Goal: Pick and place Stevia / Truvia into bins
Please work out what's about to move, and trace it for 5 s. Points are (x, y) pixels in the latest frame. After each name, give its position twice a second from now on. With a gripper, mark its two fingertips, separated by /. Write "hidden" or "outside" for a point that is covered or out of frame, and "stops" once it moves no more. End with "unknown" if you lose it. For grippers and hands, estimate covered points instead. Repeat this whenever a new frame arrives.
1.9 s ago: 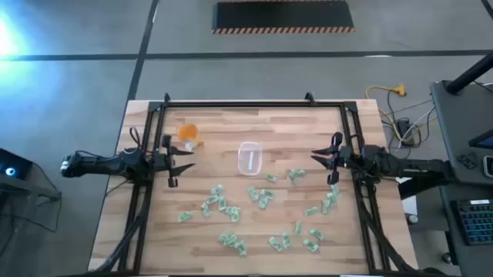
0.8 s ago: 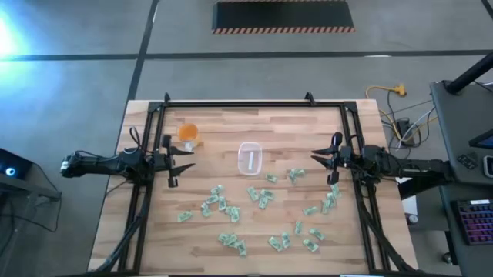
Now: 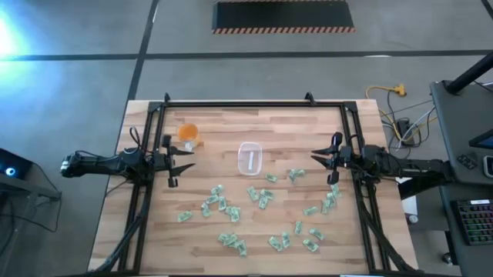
robot's left gripper: (195, 156)/(196, 164) (195, 156)/(196, 164) (195, 154)/(196, 163) (191, 150)/(192, 159) (195, 156)/(195, 164) (198, 154)/(198, 162) (199, 154)/(200, 162) (201, 154)/(201, 163) (203, 157)/(204, 166) stops
robot's right gripper: (311, 156)/(311, 153) (311, 156)/(311, 153) (311, 156)/(311, 153) (311, 156)/(311, 152) (311, 155)/(311, 152) (313, 156)/(313, 153) (325, 152)/(325, 148) (318, 162)/(317, 158) (303, 164)/(303, 161) (302, 173)/(302, 170) (303, 176)/(303, 170)

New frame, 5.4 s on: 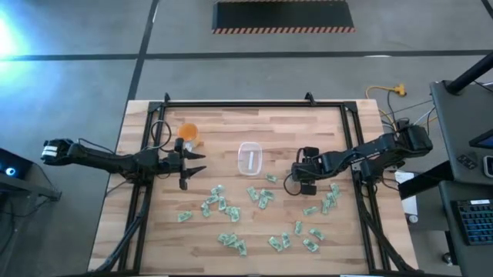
green sweetener packet: hidden hidden (273, 159) hidden hidden hidden hidden (250, 165) stops
robot's left gripper: (205, 157)/(206, 165) (206, 157)/(207, 165) (207, 156)/(208, 165) (208, 156)/(209, 165) (208, 156)/(209, 164) (210, 158)/(211, 166) (213, 174)/(212, 181) (221, 182)/(222, 189) (221, 182)/(222, 189) (215, 183)/(217, 189) (222, 186)/(222, 186)
robot's right gripper: (301, 174)/(302, 169) (301, 172)/(301, 172) (273, 159)/(273, 159) (255, 155)/(255, 155) (253, 154)/(253, 154) (252, 154)/(252, 153) (257, 158)/(257, 153) (274, 165)/(274, 161) (285, 170)/(285, 166) stops

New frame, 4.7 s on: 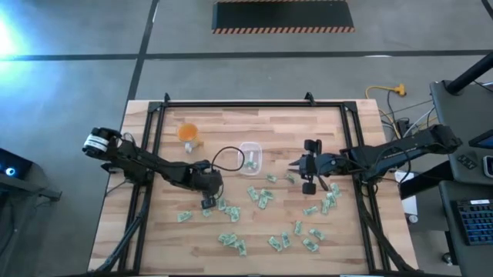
green sweetener packet: (290, 178) (290, 178) (290, 178) (290, 178) (290, 178) (290, 178) (290, 178) hidden hidden hidden (249, 156)
robot's left gripper: (216, 185)/(217, 188) (233, 181)/(233, 181) (248, 155)/(248, 155) (255, 156)/(255, 157) (251, 150)/(252, 158) (245, 162)/(246, 170) (245, 175)/(244, 183) (244, 175)/(244, 183) (241, 176)/(241, 184) (229, 188)/(229, 196) (219, 198)/(219, 206)
robot's right gripper: (289, 169)/(289, 166) (289, 169)/(290, 166) (291, 170)/(291, 167) (291, 170)/(291, 168) (293, 176)/(293, 172) (293, 179)/(294, 175) (288, 180)/(289, 174) (288, 176)/(288, 174) (277, 166)/(277, 166) (257, 159)/(257, 159) (245, 155)/(245, 155)

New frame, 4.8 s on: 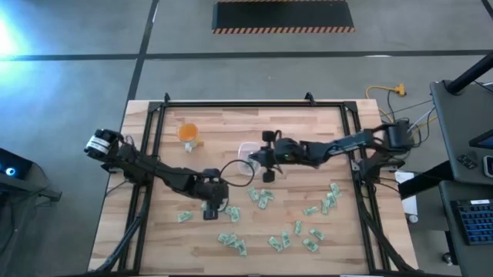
green sweetener packet: (222, 203) (222, 203) (222, 203) hidden hidden hidden hidden (252, 161) (253, 165) stops
robot's left gripper: (223, 194)/(223, 202) (216, 200)/(216, 208) (221, 196)/(221, 204) (222, 193)/(222, 200) (222, 197)/(222, 197) (230, 179)/(230, 180) (244, 158)/(244, 159) (247, 153)/(247, 154) (246, 153)/(247, 160) (235, 165)/(236, 172) (230, 186)/(229, 194)
robot's right gripper: (249, 156)/(249, 156) (248, 157)/(248, 153) (250, 160)/(250, 153) (252, 162)/(252, 156) (257, 163)/(257, 157) (273, 166)/(273, 161) (281, 169)/(281, 166) (285, 173)/(285, 170) (281, 176)/(281, 173) (272, 180)/(271, 175) (270, 180)/(270, 173)

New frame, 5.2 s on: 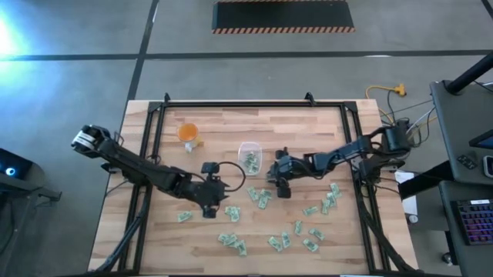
green sweetener packet: (271, 178) (270, 177) hidden (260, 154) (257, 155) (254, 157) stops
robot's left gripper: (229, 186)/(229, 194) (228, 186)/(228, 194) (226, 186)/(226, 194) (217, 190)/(217, 197) (214, 195)/(214, 202) (211, 194)/(212, 201) (213, 192)/(215, 199) (216, 194)/(217, 197) (222, 181)/(222, 181) (238, 163)/(238, 163) (244, 152)/(244, 153)
robot's right gripper: (268, 181)/(268, 174) (270, 178)/(270, 174) (273, 164)/(273, 164) (258, 154)/(258, 154) (251, 153)/(251, 153) (253, 156)/(253, 150) (258, 157)/(258, 151) (259, 158)/(260, 152) (280, 164)/(281, 159) (284, 171)/(285, 168) (285, 175)/(286, 172)

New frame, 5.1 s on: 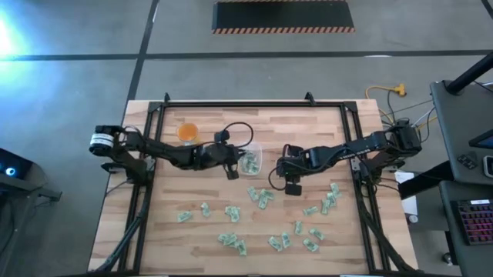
green sweetener packet: (267, 194) (267, 194) (267, 194) (267, 194) (267, 193) (266, 192) hidden (251, 152) (251, 155) stops
robot's left gripper: (244, 150)/(245, 151) (245, 149)/(247, 156) (234, 162)/(235, 170) (226, 168)/(227, 175) (226, 169)/(227, 176) (226, 170)/(227, 177) (224, 172)/(226, 179) (220, 180)/(221, 187) (219, 189)/(219, 197) (212, 201)/(212, 208) (206, 210)/(204, 217)
robot's right gripper: (285, 175)/(286, 172) (281, 178)/(281, 175) (271, 193)/(271, 190) (271, 195)/(270, 189) (272, 195)/(271, 190) (273, 191)/(273, 191) (280, 157)/(280, 157) (257, 154)/(257, 154) (254, 152)/(254, 152) (255, 155)/(257, 149) (258, 157)/(259, 151)

